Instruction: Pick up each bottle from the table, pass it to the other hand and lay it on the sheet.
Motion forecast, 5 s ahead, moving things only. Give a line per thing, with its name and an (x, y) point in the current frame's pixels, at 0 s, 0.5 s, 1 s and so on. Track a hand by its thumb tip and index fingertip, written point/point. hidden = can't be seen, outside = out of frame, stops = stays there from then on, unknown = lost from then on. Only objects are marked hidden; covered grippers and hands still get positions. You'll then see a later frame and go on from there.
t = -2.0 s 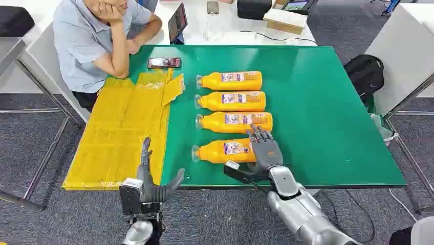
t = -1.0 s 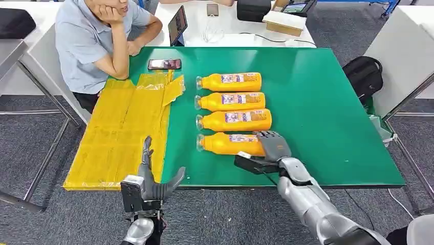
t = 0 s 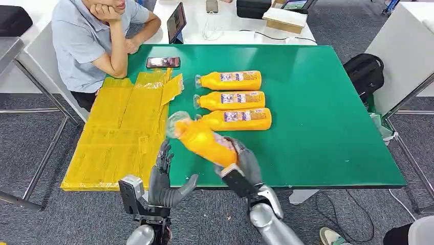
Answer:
orange detergent bottle: (205, 141) (171, 160) (165, 166) (167, 161) (134, 154) (133, 150) (144, 145) (149, 142) stops
orange detergent bottle: (235, 120) (235, 120) (235, 120) (235, 120) (235, 120) (235, 120) (235, 120) (235, 120) (235, 120) (240, 123) (244, 133)
left robot hand: (196, 175)/(167, 141) (197, 177)/(166, 145) (192, 174)/(170, 138) (192, 169)/(174, 145) (160, 156)/(145, 142) (150, 161)/(131, 135) (159, 157)/(144, 129) (162, 155)/(155, 123) (168, 150)/(154, 114) (152, 138)/(117, 109) (141, 144)/(98, 117)
right robot hand: (218, 169)/(224, 137) (195, 185)/(193, 149) (190, 190)/(184, 152) (183, 195)/(187, 148) (176, 200)/(186, 155) (183, 201)/(189, 160) (177, 207)/(182, 166) (179, 206)/(182, 170) (188, 203)/(187, 171) (185, 213)/(188, 173) (206, 209)/(211, 166)
seated person's left hand (as seen in image): (115, 9)/(107, 6) (115, 9)/(107, 5) (117, 9)/(108, 5) (117, 9)/(108, 5) (115, 9)/(107, 5) (112, 9)/(104, 5) (112, 9)/(104, 5) (113, 10)/(105, 6) (136, 19)/(138, 19) (188, 84)/(193, 91) (212, 127)/(212, 139)
bystander's hand: outside outside outside outside outside (433, 149)/(425, 153) (411, 124)/(393, 128) (420, 106)/(408, 109) outside outside outside

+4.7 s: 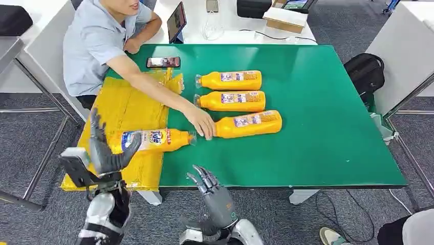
orange detergent bottle: (152, 141) (151, 141) (144, 135) (132, 110) (125, 85) stops
orange detergent bottle: (243, 125) (244, 137) (244, 144) (245, 143) (245, 143) (245, 143) (245, 143) (245, 143) (245, 142) (238, 137) (221, 130)
left robot hand: (139, 133)/(95, 108) (143, 151)/(100, 123) (147, 161)/(104, 129) (152, 159)/(109, 126) (160, 159)/(118, 124) (163, 162)/(122, 126) (165, 165)/(124, 127) (169, 165)/(131, 126) (176, 164)/(140, 123) (178, 166)/(144, 125) (180, 173)/(149, 131)
right robot hand: (182, 221)/(188, 174) (222, 201)/(226, 161) (246, 189)/(247, 153) (240, 186)/(239, 150) (227, 189)/(225, 153) (231, 179)/(224, 146) (244, 169)/(242, 136) (255, 163)/(257, 129) (259, 158)/(261, 128) (250, 154)/(256, 127) (231, 152)/(240, 122)
seated person's left hand (as seen in image): (213, 125)/(215, 134) (212, 129)/(210, 143) (190, 127)/(187, 143) (154, 104)/(152, 118) (147, 80)/(145, 91) (148, 80)/(147, 91) (138, 55)/(141, 66) (134, 33)/(139, 42) (144, 27)/(148, 32) (151, 26)/(155, 30) (151, 26)/(156, 30)
seated person's right hand (as seen in image): (125, 42)/(124, 51) (124, 42)/(123, 51) (124, 43)/(122, 52) (124, 42)/(120, 52) (123, 41)/(120, 51) (123, 41)/(120, 51) (124, 40)/(121, 50) (120, 36)/(117, 46) (115, 33)/(110, 43) (116, 37)/(111, 46) (118, 37)/(112, 46)

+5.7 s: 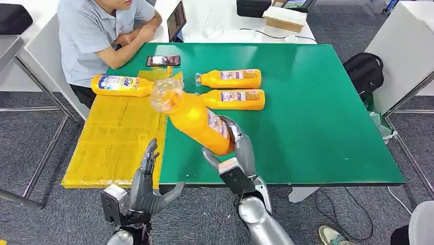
orange detergent bottle: (197, 120) (177, 127) (174, 136) (188, 144) (178, 153) (167, 151) (148, 142) (141, 133) (135, 132) (139, 136) (141, 139)
left robot hand: (183, 183)/(155, 139) (186, 179)/(155, 141) (200, 176)/(167, 143) (217, 175)/(186, 141) (212, 172)/(187, 131) (201, 165)/(185, 137) (182, 151)/(170, 131) (157, 146)/(144, 121) (143, 148)/(126, 120) (152, 153)/(144, 120) (158, 149)/(145, 113)
right robot hand: (204, 149)/(218, 116) (188, 156)/(201, 120) (185, 164)/(197, 129) (196, 172)/(208, 139) (197, 181)/(202, 143) (188, 187)/(194, 144) (178, 197)/(191, 147) (189, 199)/(196, 150) (198, 200)/(197, 156) (202, 195)/(200, 154) (205, 192)/(205, 152)
bystander's hand: outside outside outside outside outside outside outside outside (358, 107)/(337, 112) (405, 82)/(391, 85) outside

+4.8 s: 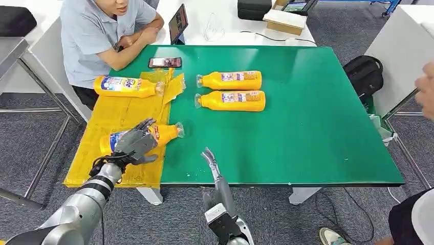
orange detergent bottle: (141, 139) (141, 139) (141, 139) (137, 133) (127, 120) (124, 111) (123, 106) stops
orange detergent bottle: (231, 100) (231, 100) (236, 117) (241, 142) (241, 142) (241, 139) (231, 136) (207, 138) (182, 149) (173, 154) (153, 148)
round white and black device: hidden hidden hidden hidden (433, 66) (432, 82) (431, 95) hidden hidden hidden hidden
left robot hand: (157, 157)/(155, 120) (153, 140)/(131, 112) (143, 137)/(109, 118) (143, 139)/(97, 117) (143, 134)/(99, 110) (152, 136)/(111, 110) (165, 141)/(129, 113) (179, 150)/(149, 119) (194, 161)/(165, 126) (195, 164)/(172, 133) (171, 153)/(147, 137)
right robot hand: (205, 192)/(202, 153) (205, 189)/(216, 148) (219, 177)/(238, 138) (241, 164)/(250, 129) (247, 159)/(257, 126) (249, 154)/(258, 127) (241, 156)/(249, 132) (219, 167)/(225, 139) (202, 179)/(204, 145) (186, 188)/(195, 148) (182, 196)/(197, 147)
seated person's left hand (as seen in image): (153, 28)/(158, 32) (171, 48)/(175, 56) (207, 108)/(208, 121) (193, 127)/(195, 140) (153, 113)/(155, 124) (144, 65)/(148, 74) (138, 30)/(143, 37) (136, 35)/(141, 40) (151, 51)/(158, 57) (154, 58)/(164, 64) (153, 59)/(165, 65)
bystander's hand: (433, 68)/(423, 68) outside outside outside outside outside (431, 83)/(422, 101) outside outside outside outside

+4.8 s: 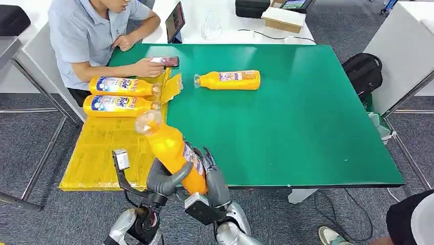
orange detergent bottle: (174, 154) (121, 139) (122, 137) (136, 139) (137, 139) (138, 139) (138, 139) (132, 132) (125, 125) (119, 118) (119, 118)
orange detergent bottle: (229, 81) (229, 81) (229, 81) (229, 81) (233, 102) (237, 124) (238, 133) stops
round white and black device: hidden hidden hidden (430, 115) hidden hidden (429, 62) (429, 54) (422, 64) (414, 80) (411, 77)
left robot hand: (191, 163)/(174, 138) (142, 138)/(108, 136) (142, 139)/(116, 129) (153, 147)/(142, 121) (128, 136)/(90, 116) (102, 125)/(38, 111) (107, 125)/(38, 111) (129, 122)/(68, 103) (138, 122)/(80, 100) (142, 122)/(86, 99) (145, 121)/(90, 97)
right robot hand: (178, 192)/(194, 148) (187, 204)/(201, 146) (200, 199)/(211, 143) (214, 190)/(223, 139) (231, 175)/(241, 132) (247, 160)/(258, 124) (253, 158)/(261, 124) (249, 153)/(254, 120) (248, 149)/(250, 120) (247, 146)/(248, 121) (247, 145)/(248, 122)
seated person's left hand (as seen in image): (152, 59)/(165, 64) (155, 59)/(164, 67) (174, 54)/(182, 61) (198, 47)/(205, 53) (209, 82)/(209, 91) (220, 117)/(213, 130) (212, 118)/(210, 130) (154, 120)/(147, 136) (148, 90)/(145, 103) (158, 51)/(162, 60) (161, 55)/(167, 63)
seated person's right hand (as seen in image): (118, 39)/(113, 47) (117, 38)/(112, 46) (118, 38)/(114, 46) (120, 38)/(117, 46) (123, 38)/(120, 47) (126, 39)/(123, 47) (126, 40)/(122, 48) (123, 39)/(118, 46) stops
bystander's hand: outside outside outside (423, 100)/(406, 103) outside outside (431, 70)/(414, 58) (430, 62)/(416, 48) (421, 73)/(408, 62) (412, 88)/(397, 82) (409, 86)/(395, 77)

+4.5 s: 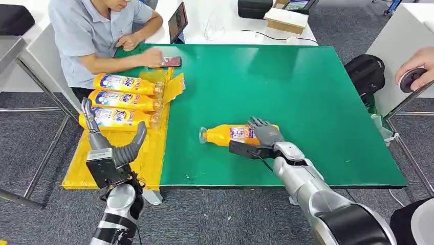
orange detergent bottle: (240, 135) (241, 134) (242, 133) (245, 131) (244, 132) (245, 133) (235, 133) (243, 115) (222, 127) (168, 157) (172, 163)
round white and black device: (414, 80) (411, 77) (409, 75) (413, 70) (407, 72) (398, 79) hidden hidden hidden hidden hidden
left robot hand: (142, 122)/(86, 99) (145, 121)/(90, 97) (147, 120)/(95, 96) (149, 121)/(97, 95) (148, 121)/(95, 95) (150, 120)/(98, 94) (154, 120)/(105, 94) (189, 164)/(165, 130) (191, 178)/(163, 137) (193, 177)/(172, 132) (196, 179)/(186, 143)
right robot hand: (247, 146)/(248, 121) (247, 145)/(248, 122) (247, 144)/(249, 122) (249, 149)/(253, 121) (251, 148)/(259, 121) (256, 147)/(264, 124) (253, 149)/(258, 127) (241, 147)/(260, 127) (216, 160)/(238, 137) (188, 185)/(190, 153) (188, 189)/(190, 157)
seated person's left hand (as seen in image): (158, 51)/(162, 60) (161, 55)/(167, 63) (165, 58)/(172, 65) stops
bystander's hand: (412, 88)/(397, 82) (409, 86)/(395, 77) (407, 84)/(393, 73) (409, 80)/(397, 66) (401, 81)/(394, 67) (393, 87)/(386, 75) outside outside outside outside outside

